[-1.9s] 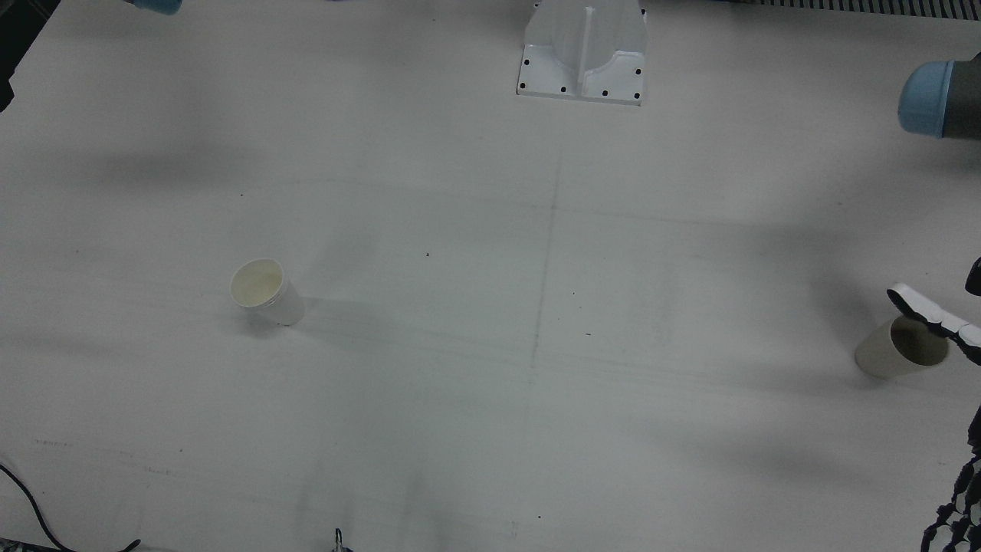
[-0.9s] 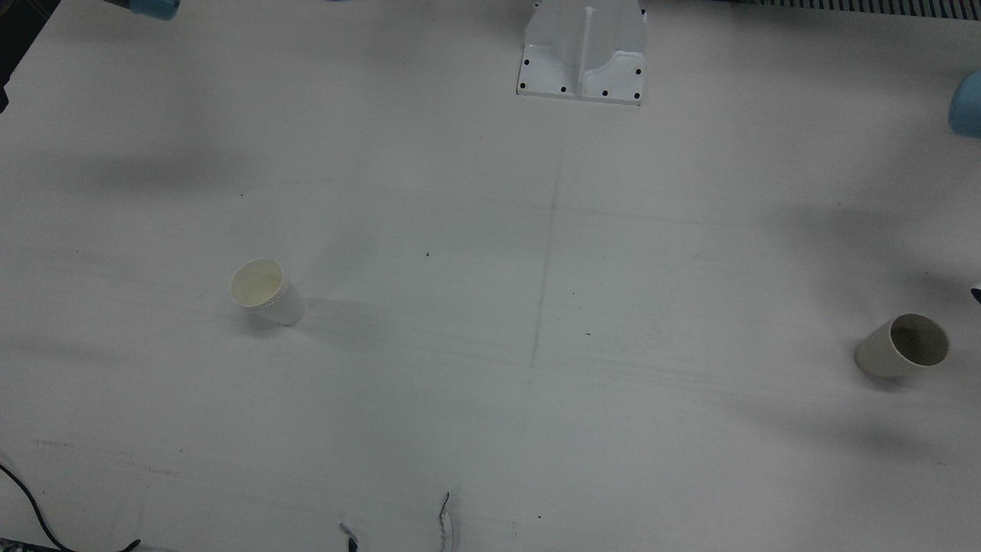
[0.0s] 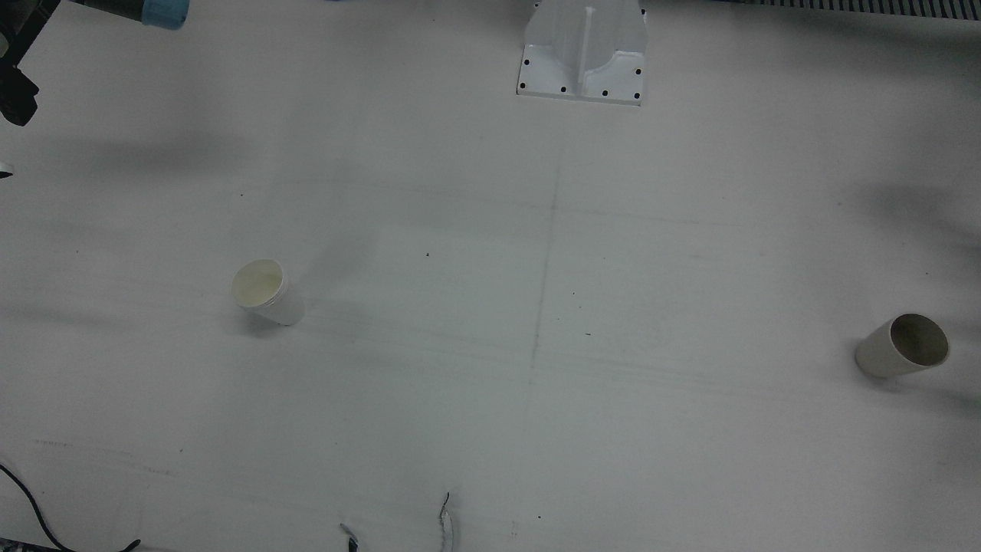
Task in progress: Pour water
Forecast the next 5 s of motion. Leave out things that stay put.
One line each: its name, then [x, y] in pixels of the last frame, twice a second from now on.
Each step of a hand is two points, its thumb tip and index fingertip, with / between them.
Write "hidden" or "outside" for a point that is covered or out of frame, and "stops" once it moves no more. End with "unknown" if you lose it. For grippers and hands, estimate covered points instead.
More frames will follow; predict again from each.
left robot hand: [12, 173]/[0, 299] [27, 177]/[0, 304] [39, 181]/[0, 308] [44, 182]/[0, 310] [48, 182]/[0, 311] [53, 183]/[0, 312] [59, 185]/[0, 314] [64, 187]/[0, 316] stops
right robot hand: outside outside outside outside outside [914, 289]/[956, 441] [905, 290]/[945, 440] [896, 291]/[934, 439] [892, 290]/[918, 416] [887, 300]/[910, 395] [882, 310]/[903, 375]

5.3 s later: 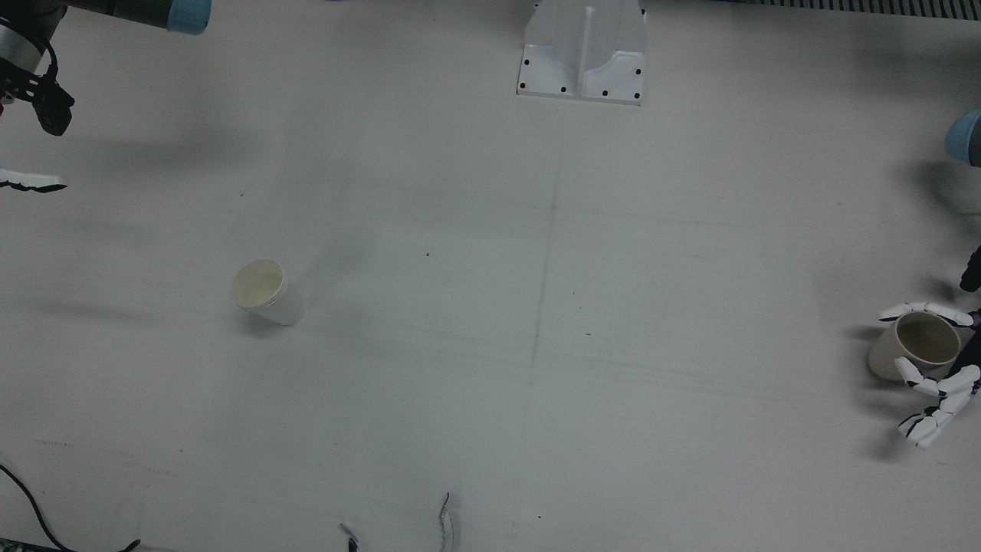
grey-beige cup: [914, 345] [913, 340] [912, 336] [923, 334] [939, 333] [953, 337] [965, 342] [975, 346] [977, 345] [979, 344] hidden
left robot hand: [67, 186]/[0, 316] [101, 210]/[13, 344] [135, 234]/[27, 373] [177, 229]/[73, 360] [223, 212]/[130, 332] [258, 215]/[174, 328] [287, 227]/[211, 334] [310, 237]/[239, 339] [302, 239]/[229, 341] [295, 242]/[219, 343] [299, 249]/[225, 347]
right robot hand: [878, 317]/[898, 360] [879, 312]/[898, 358] [880, 307]/[897, 355] [892, 305]/[911, 356] [910, 305]/[932, 358] [931, 307]/[950, 362] [955, 309]/[967, 366] [975, 311]/[979, 370] outside outside outside

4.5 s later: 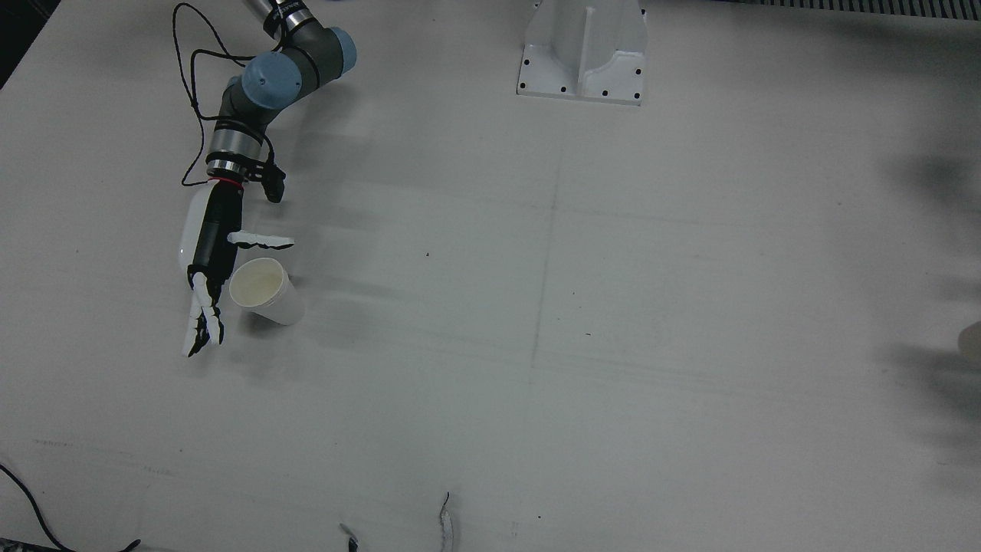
white paper cup: [267, 291] [267, 291] [267, 291] [280, 293] [272, 288] [259, 282] [247, 277] [207, 260] [240, 214] [334, 177] [440, 141]
grey-beige cup: [979, 343] hidden hidden hidden hidden hidden [832, 333] [688, 286] [592, 231] [565, 213] [553, 203]
left robot hand: [294, 242]/[218, 343] [300, 250]/[226, 347] [305, 257]/[234, 351] [329, 263]/[273, 352] [323, 260]/[269, 340] [309, 256]/[256, 325] [295, 252]/[242, 310] [264, 238]/[206, 299] [306, 195]/[232, 254] [401, 162]/[345, 216] [506, 131]/[477, 180]
right robot hand: outside outside outside outside outside outside [803, 297]/[809, 356] [665, 249]/[655, 302] [575, 197]/[557, 242] [559, 178]/[530, 224] [558, 167]/[518, 214]

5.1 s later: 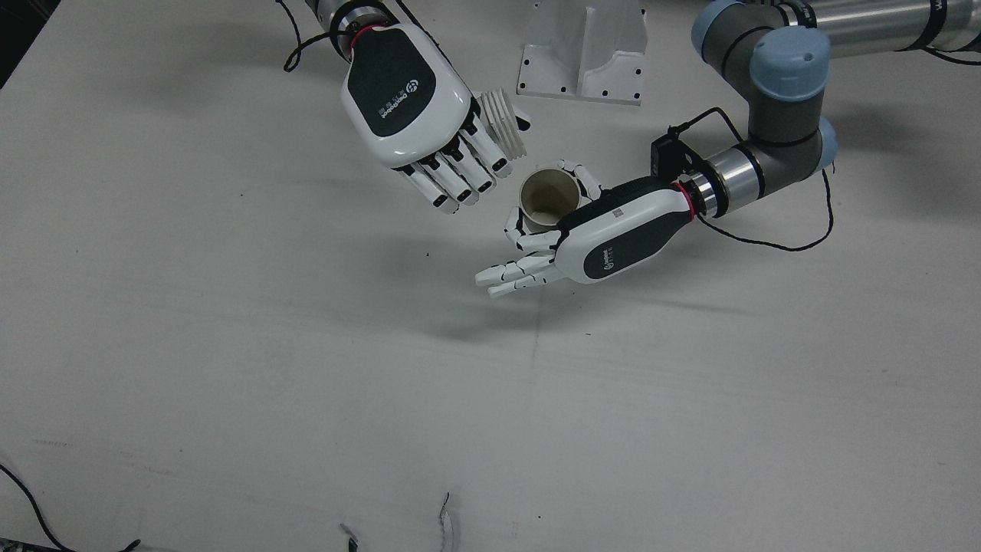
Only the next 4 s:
white paper cup: [464, 133] [364, 141] [263, 148] [216, 193] [189, 252] [168, 296] stops
grey-beige cup: [550, 201] [581, 231] [612, 260] [661, 291] [717, 322] [779, 353] [861, 382] [894, 393] [899, 394]
left robot hand: [530, 124]/[507, 172] [436, 133]/[381, 177] [341, 142]/[255, 183] [285, 183]/[206, 224] [242, 236]/[187, 278] [208, 276]/[171, 319] stops
right robot hand: [558, 164]/[515, 212] [575, 194]/[546, 243] [592, 223]/[577, 275] [634, 254]/[628, 309] [685, 286]/[686, 343] [743, 318]/[751, 377] [823, 352]/[840, 407] [875, 354]/[901, 443] [911, 337]/[946, 482]

